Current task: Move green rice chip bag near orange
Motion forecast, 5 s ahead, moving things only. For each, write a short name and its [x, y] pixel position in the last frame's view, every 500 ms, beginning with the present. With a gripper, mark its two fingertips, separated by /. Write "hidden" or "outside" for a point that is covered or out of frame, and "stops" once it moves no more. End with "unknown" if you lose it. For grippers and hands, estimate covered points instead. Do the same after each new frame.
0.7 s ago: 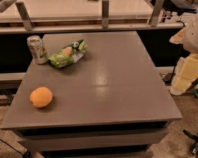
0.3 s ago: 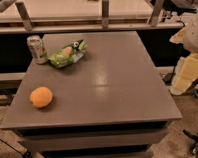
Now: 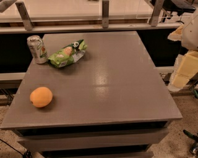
green rice chip bag: [68, 54] [68, 54] [68, 54] [68, 54] [68, 54] [68, 54] [68, 54] [68, 54] [68, 54] [67, 54] [74, 53]
robot gripper: [173, 90]/[168, 38] [155, 74]/[147, 27] [141, 65]/[133, 23] [131, 60]/[122, 21] [123, 58]/[112, 18] [110, 53]/[94, 12] [99, 55]/[78, 17] [90, 58]/[69, 26] [82, 58]/[68, 36] [76, 58]/[67, 44] [81, 54]/[75, 44]

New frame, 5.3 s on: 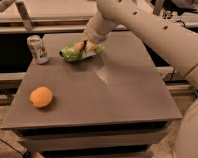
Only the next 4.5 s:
green rice chip bag: [81, 51] [82, 55] [83, 58] [79, 60] [74, 63] [71, 68] [69, 71] [68, 71] [69, 73] [72, 76]
robot gripper: [86, 50]/[82, 42] [87, 54]/[83, 45] [88, 57]/[84, 48] [85, 60]/[80, 50] [81, 62]/[76, 52] [78, 67]/[73, 56] [75, 70]/[70, 60] [75, 70]/[69, 59] [76, 71]/[69, 58] [82, 79]/[63, 48]

